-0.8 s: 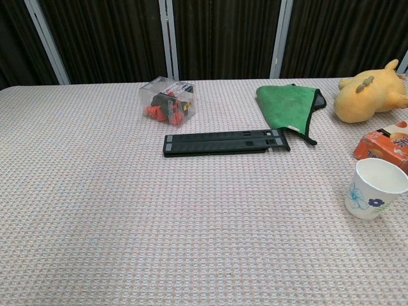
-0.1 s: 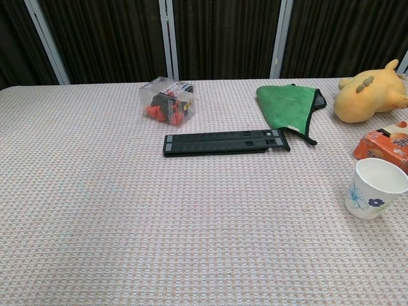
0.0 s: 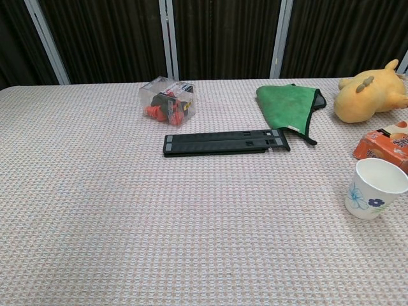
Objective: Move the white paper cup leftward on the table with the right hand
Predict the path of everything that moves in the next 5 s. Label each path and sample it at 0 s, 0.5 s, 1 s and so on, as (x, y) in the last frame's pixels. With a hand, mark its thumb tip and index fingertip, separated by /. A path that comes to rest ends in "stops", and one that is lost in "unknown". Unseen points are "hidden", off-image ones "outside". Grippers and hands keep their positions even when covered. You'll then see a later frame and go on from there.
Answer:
white floral paper cup: (375, 188) (375, 188) (375, 188) (375, 188) (375, 188) (377, 190) (335, 178) (323, 184) (339, 184) (349, 184) (351, 186)
right robot hand: outside outside (407, 185)/(387, 121) (407, 201)/(371, 141) (401, 211)/(363, 154) (389, 201)/(368, 165) (345, 187)/(331, 151) (330, 192)/(321, 159) (353, 194)/(337, 141) (355, 197)/(336, 144) (344, 202)/(332, 163)

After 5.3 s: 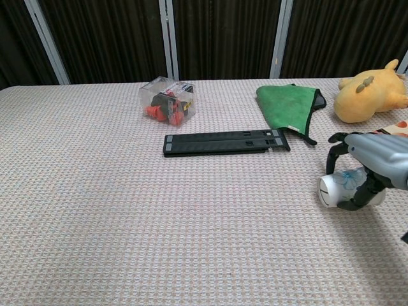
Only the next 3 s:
white floral paper cup: (352, 188) (325, 164) (293, 161) (298, 172) (309, 185) (319, 187) (319, 187)
right robot hand: (338, 205)/(329, 174) (308, 175)/(309, 146) (278, 159)/(289, 134) (284, 171)/(296, 147) (303, 183)/(315, 157) (333, 188)/(338, 151) (395, 186)/(391, 152)

